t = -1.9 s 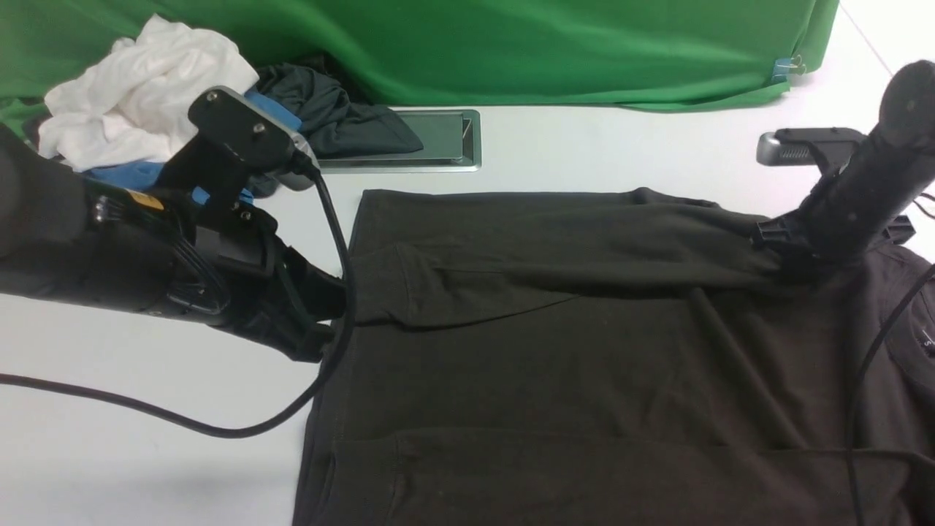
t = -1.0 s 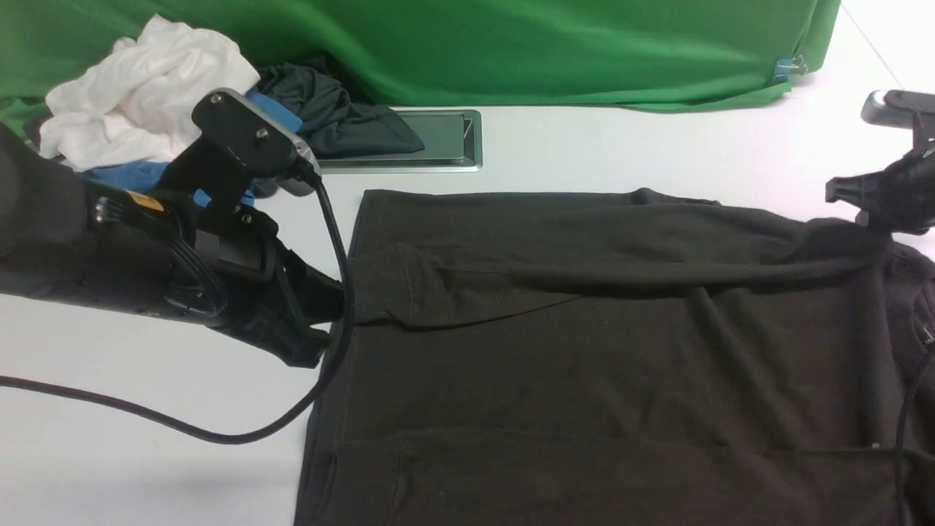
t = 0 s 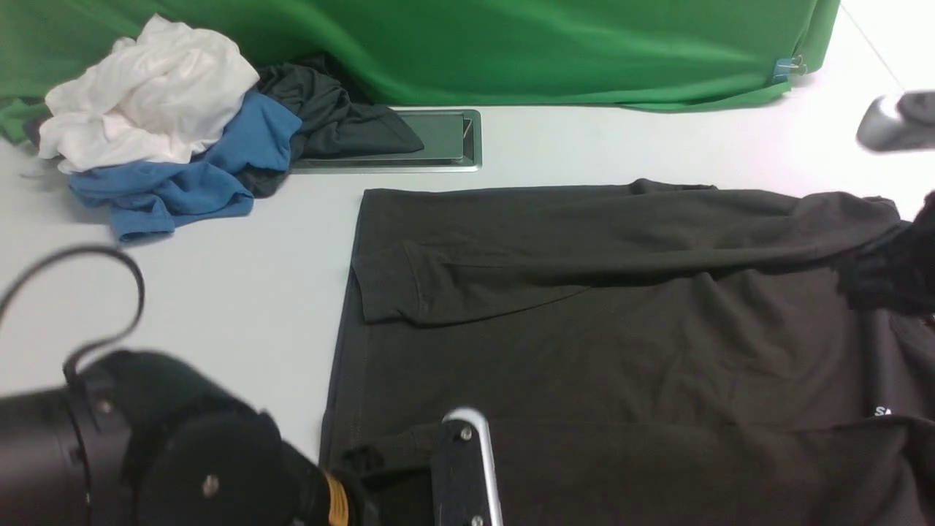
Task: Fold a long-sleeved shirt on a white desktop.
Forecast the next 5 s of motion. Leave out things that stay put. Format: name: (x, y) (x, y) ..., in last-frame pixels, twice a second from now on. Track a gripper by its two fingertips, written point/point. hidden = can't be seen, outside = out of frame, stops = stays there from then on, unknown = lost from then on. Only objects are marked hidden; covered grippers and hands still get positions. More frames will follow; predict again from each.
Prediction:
dark grey long-sleeved shirt: (637, 367) (637, 367) (636, 367) (634, 370) (631, 373) (631, 373) (631, 373) (631, 373) (631, 373) (634, 375) (646, 386)
robot's right gripper: (854, 287)/(865, 287) (834, 283)/(844, 281) (833, 278)/(843, 276) (842, 317)/(855, 313) outside outside outside outside outside outside outside

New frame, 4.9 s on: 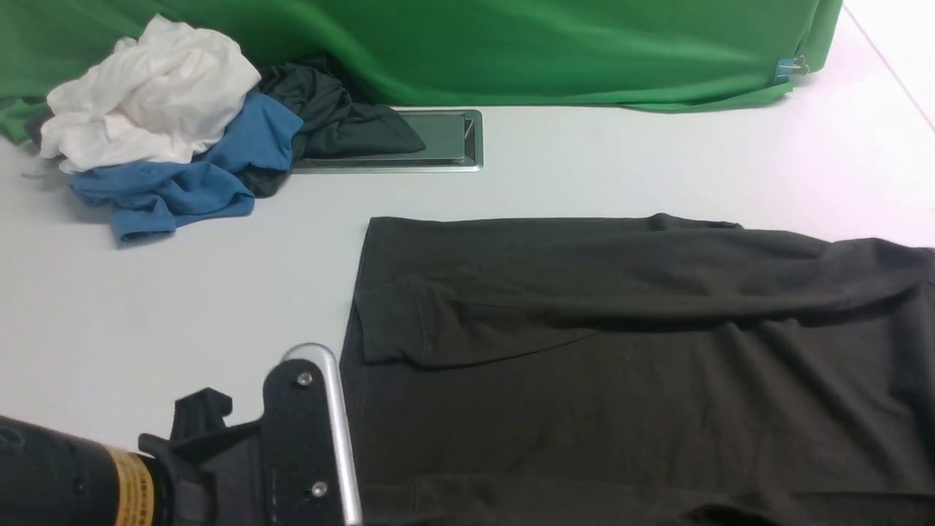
dark grey long-sleeved shirt: (649, 392) (637, 362) (619, 329) (626, 308) (629, 298) (631, 296) (631, 294) (631, 294) (632, 287) (629, 280) (621, 277)
robot's left gripper: outside (333, 408)/(335, 412) (342, 297)/(344, 300) (380, 213)/(381, 216) (373, 149)/(387, 170) (418, 179)/(419, 180) (498, 230)/(499, 231) (434, 274)/(436, 275) (422, 279)/(423, 280) (382, 262)/(383, 262) (369, 259)/(370, 260)
robot's right gripper: outside outside outside (886, 210)/(900, 215) (913, 153)/outside (772, 233)/(775, 233) (765, 137)/(768, 137) (801, 189)/(804, 189) (875, 284)/(879, 285) (924, 253)/(933, 255) (911, 310)/(920, 313)

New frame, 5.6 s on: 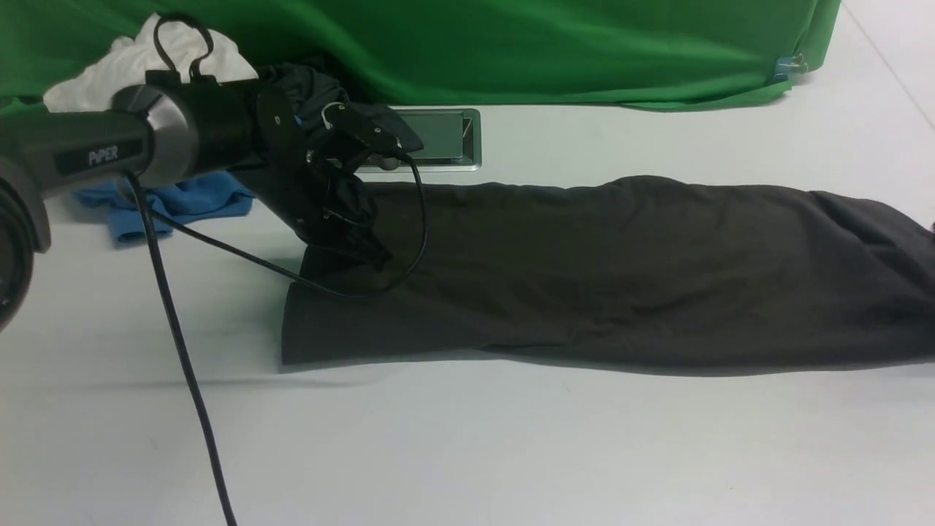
dark grey long-sleeved shirt: (611, 275) (611, 275) (611, 275) (622, 277) (666, 284) (654, 274) (602, 273) (549, 272) (533, 281) stops
robot's left gripper: (363, 258)/(364, 259) (385, 195)/(386, 196) (456, 220)/(458, 221) (419, 200)/(420, 202) (364, 150)/(365, 152) (225, 125)/(227, 126) (234, 122)/(236, 123) (246, 114)/(248, 116) (286, 100)/(288, 101) (420, 180)/(421, 181) (401, 252)/(403, 254)
robot's right gripper: outside outside (919, 271)/outside outside outside (848, 78)/(859, 82) (563, 35)/(572, 37) (407, 146)/(416, 147) (405, 146)/(454, 158) (681, 167)/(686, 166) (655, 205)/(659, 205)

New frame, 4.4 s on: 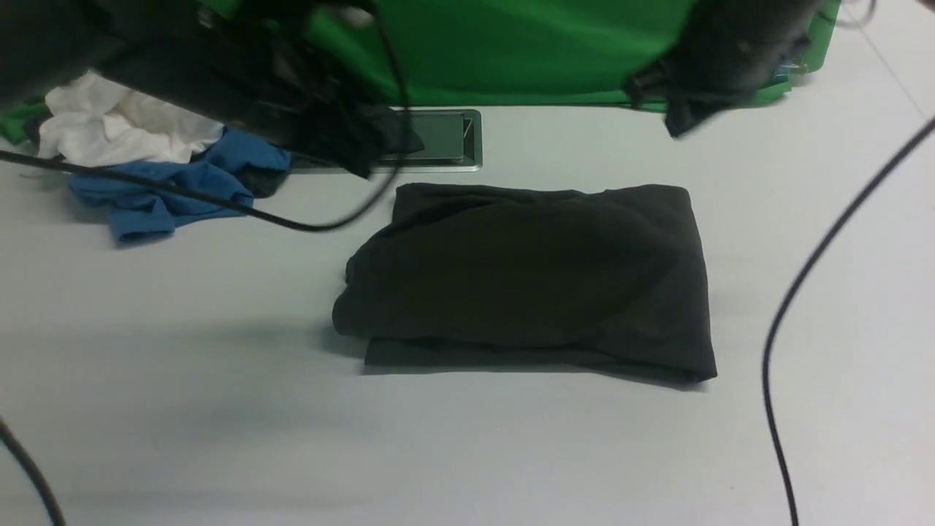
robot's left gripper: (378, 148)/(379, 149) (412, 260)/(413, 261) (299, 95)/(301, 96) (155, 288)/(158, 290) (196, 405)/(198, 406) (202, 426)/(205, 428) (200, 425)/(203, 427) (200, 425)/(202, 427) (200, 425)/(202, 426) (44, 352)/(48, 353) (81, 447)/(84, 448)
robot's right gripper: (668, 129)/(675, 128) (657, 213)/(661, 213) (719, 119)/(724, 118) (905, 248)/(911, 248) outside outside outside outside outside outside outside

